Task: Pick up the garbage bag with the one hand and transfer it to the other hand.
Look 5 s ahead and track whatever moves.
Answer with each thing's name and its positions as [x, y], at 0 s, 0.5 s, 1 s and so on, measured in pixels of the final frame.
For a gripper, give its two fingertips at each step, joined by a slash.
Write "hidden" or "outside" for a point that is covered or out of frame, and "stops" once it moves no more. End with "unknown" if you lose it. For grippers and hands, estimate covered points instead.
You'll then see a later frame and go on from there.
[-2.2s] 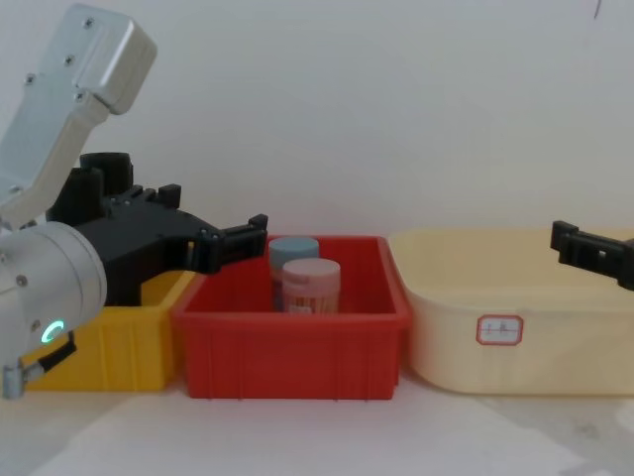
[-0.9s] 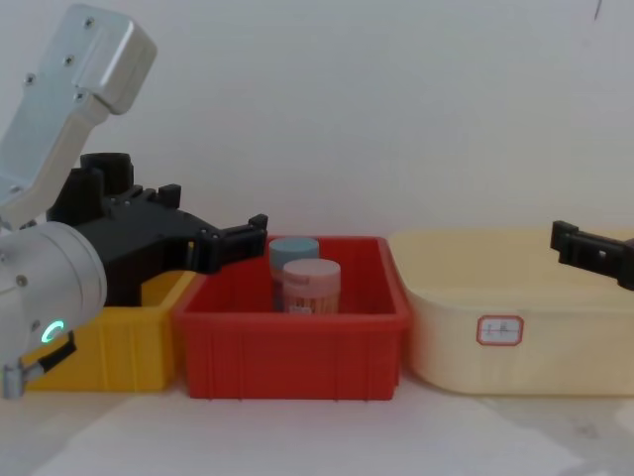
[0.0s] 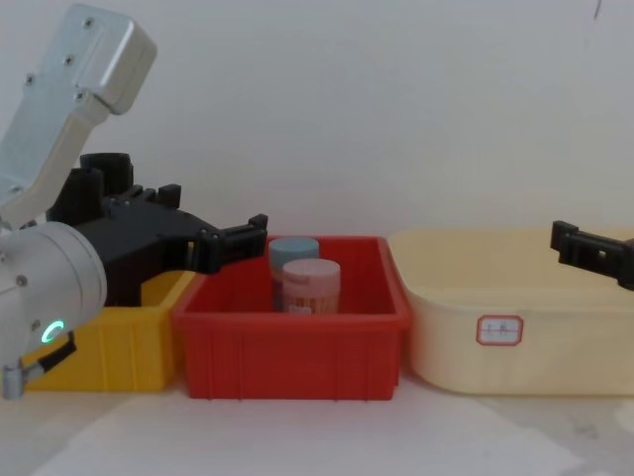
robot's left gripper: [183, 189]/[265, 222] [183, 189]/[265, 222] [183, 189]/[265, 222] [183, 189]/[265, 223] [183, 188]/[265, 221] [166, 161]/[250, 190] [79, 164]/[170, 189] outside/[48, 189] outside outside/[3, 246] outside/[48, 259]
robot's right gripper: [555, 228]/outside [555, 228]/outside [555, 228]/outside [555, 228]/outside [555, 228]/outside [547, 213]/[632, 199] [494, 193]/[573, 184] [428, 186]/[503, 179] [384, 183]/[457, 178] [378, 180]/[451, 176] [389, 169]/[461, 169]

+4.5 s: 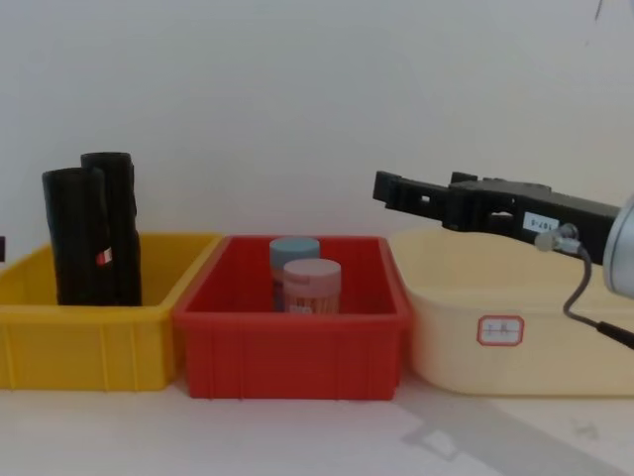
robot's left gripper: outside/[3, 246] outside/[48, 259] outside/[62, 261] outside/[63, 262] outside/[54, 254] [30, 218]/[92, 239] [64, 235]/[124, 258] [70, 259]/[134, 285] [81, 272]/[147, 299] [74, 254]/[142, 277] [58, 251]/[128, 272]
robot's right gripper: [378, 180]/[451, 176] [389, 169]/[461, 169] [396, 160]/[466, 161] [417, 174]/[486, 179] [425, 195]/[493, 205] [436, 196]/[506, 208] [445, 190]/[514, 202] [456, 191]/[525, 204] [464, 193]/[532, 206] [460, 195]/[527, 208] [451, 203]/[519, 215]

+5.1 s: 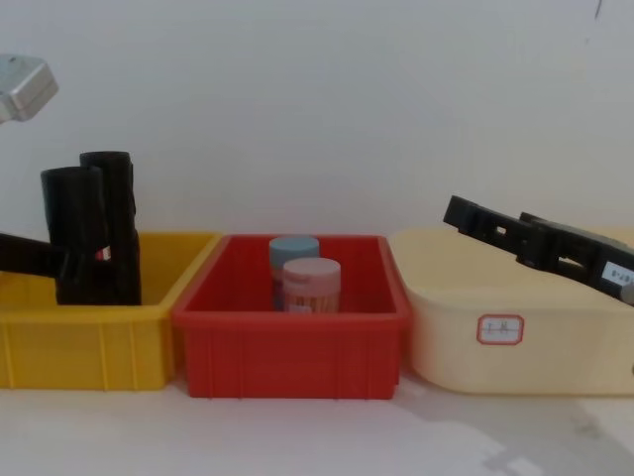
black garbage bag roll: [79, 262] [72, 261] [65, 261] stops
robot's left gripper: [60, 251]/[125, 270] [70, 255]/[108, 265] [72, 256]/[103, 264] stops
robot's right gripper: [452, 204]/[519, 216] [458, 203]/[527, 215] [433, 191]/[501, 200] [340, 171]/[407, 173] [273, 188]/[341, 183] [259, 235]/[324, 227] [284, 261]/[346, 250] [292, 278]/[353, 265] [277, 285]/[338, 271] [259, 279]/[321, 264] [254, 276]/[316, 260]

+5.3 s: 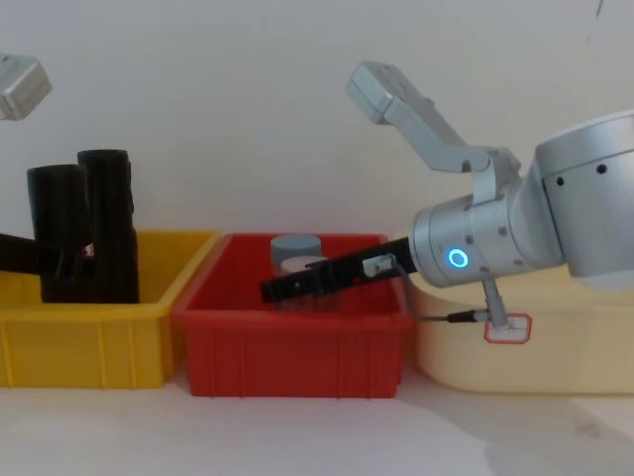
black garbage bag roll: [65, 261] [65, 261] [65, 261] [65, 261] [65, 261] [65, 261] [65, 261] [65, 261] [66, 249] [71, 194] [79, 97]
pink-lidded toothpick jar: [309, 308] [318, 286] [327, 263] [336, 241] [419, 147] [518, 128] [582, 200] [610, 275] [630, 290] stops
robot's left gripper: [72, 256]/[102, 264] [72, 256]/[102, 264] [72, 255]/[102, 263] [72, 255]/[102, 264] [72, 256]/[102, 264] [72, 256]/[102, 264] [72, 255]/[102, 264] [72, 255]/[102, 264] [72, 255]/[102, 263] [75, 184]/[105, 193] [88, 90]/[117, 98]
robot's right gripper: [262, 290]/[324, 271] [278, 295]/[319, 281] [281, 293]/[321, 279] [301, 226]/[342, 212] [380, 119]/[425, 104] [486, 99]/[535, 83] [553, 180]/[600, 167] [559, 231]/[624, 217] [561, 246]/[631, 233] [563, 251]/[632, 238] [556, 246]/[624, 234]

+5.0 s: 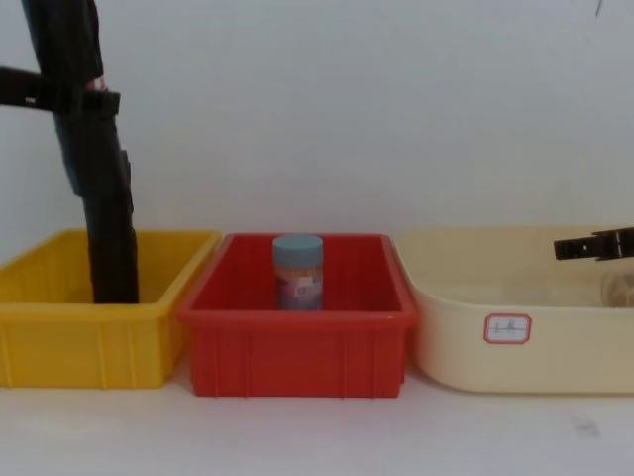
black garbage bag roll: [79, 97] [118, 70] [145, 78] [165, 89] [183, 88] [195, 88] [228, 90] [268, 94] [290, 90] [301, 85] [300, 89]
robot's left gripper: [88, 90]/[117, 98] [130, 65]/[155, 71] [167, 72]/[188, 78] [188, 85]/[207, 92] [205, 80]/[223, 86] [213, 80]/[230, 86] [254, 85]/[269, 92] [293, 89]/[306, 99] [316, 83]/[329, 92] [327, 77]/[340, 84] [324, 78]/[337, 85]
robot's right gripper: [556, 246]/[624, 234] [530, 220]/[592, 207] [492, 192]/[547, 175] [468, 196]/[517, 172] [427, 201]/[472, 169] [398, 195]/[441, 160] [380, 183]/[422, 148] [349, 160]/[384, 133] [328, 135]/[359, 116] [318, 141]/[352, 121] [313, 149]/[347, 128]

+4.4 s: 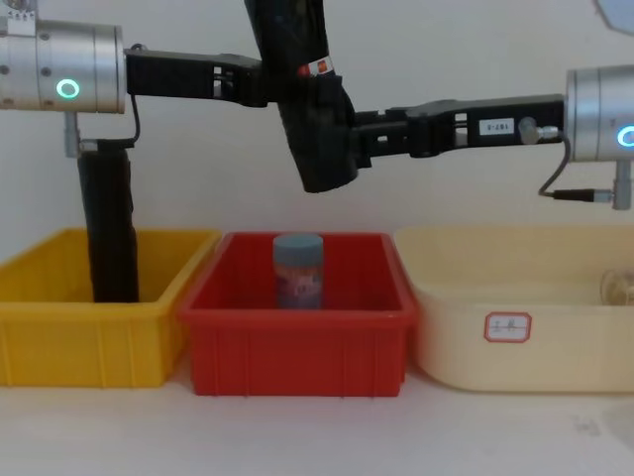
robot's right gripper: [319, 138]/[352, 119] [315, 147]/[349, 127] [302, 156]/[335, 133] [291, 168]/[323, 142] [281, 173]/[314, 147] [269, 169]/[303, 144] [261, 169]/[296, 144] [263, 167]/[288, 149] stops

